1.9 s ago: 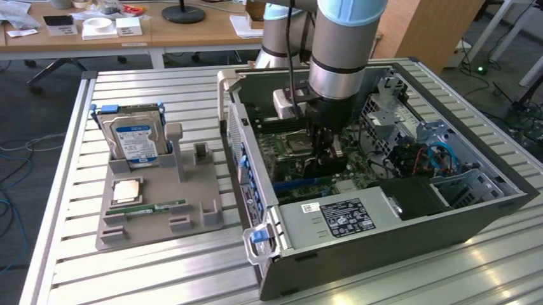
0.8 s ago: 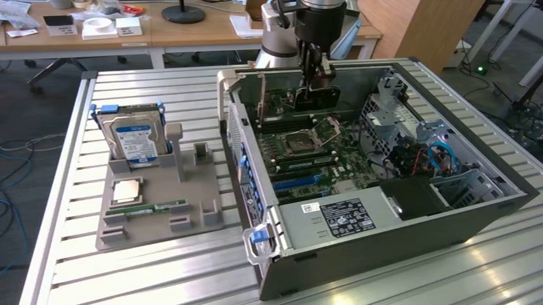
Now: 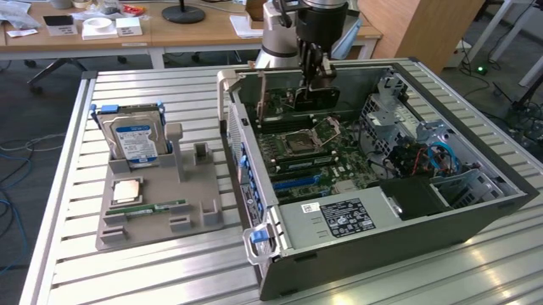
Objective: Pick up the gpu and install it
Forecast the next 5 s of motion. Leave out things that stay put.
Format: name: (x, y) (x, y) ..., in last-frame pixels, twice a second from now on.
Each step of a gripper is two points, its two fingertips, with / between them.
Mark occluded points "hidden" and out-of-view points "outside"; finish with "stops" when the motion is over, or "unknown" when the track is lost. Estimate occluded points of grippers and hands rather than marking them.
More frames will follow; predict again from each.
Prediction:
graphics card: (299, 102) (300, 103) (300, 103) (301, 104) (302, 107) (304, 111) (305, 114) (307, 116) (308, 120) (310, 123) (311, 126)
gripper: (305, 92)/(308, 98) (306, 92)/(309, 98) (308, 93)/(310, 98) (309, 95)/(311, 101) (311, 98)/(313, 104) (312, 102)/(315, 108) (314, 105)/(316, 111) (315, 107)/(318, 113) (318, 110)/(320, 116) (320, 115)/(322, 121) (321, 120)/(323, 126)

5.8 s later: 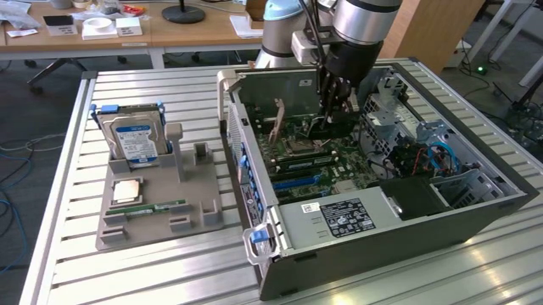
graphics card: (312, 130) (312, 131) (313, 133) (313, 135) (313, 138) (313, 141) (313, 144) (313, 147) (314, 150) stops
gripper: (320, 121)/(323, 128) (321, 122)/(324, 129) (321, 124)/(324, 130) (321, 126)/(324, 132) (321, 128)/(324, 134) (321, 130)/(324, 137) (321, 135)/(324, 141) (321, 138)/(324, 144) (321, 139)/(324, 146) stops

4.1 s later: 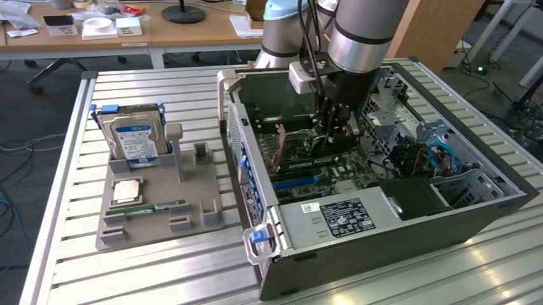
graphics card: (314, 150) (314, 151) (314, 153) (313, 154) (313, 155) (312, 156) (311, 157) (310, 159) (310, 161) stops
gripper: (321, 139)/(324, 146) (321, 140)/(324, 146) (321, 143)/(325, 150) (321, 145)/(325, 151) (321, 145)/(325, 152) (320, 147)/(324, 153) (319, 148)/(322, 154) (317, 150)/(320, 157) (315, 152)/(318, 158) stops

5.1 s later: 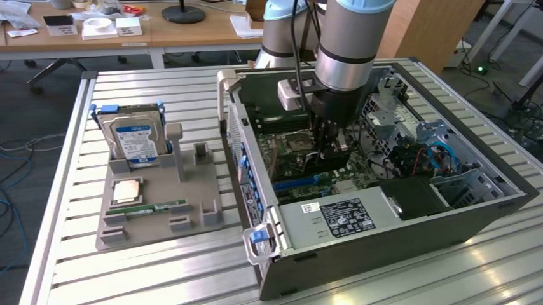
gripper: (315, 155)/(318, 161) (314, 155)/(317, 162) (312, 156)/(315, 163) (311, 158)/(313, 165) (309, 159)/(311, 165) (307, 160)/(310, 167) stops

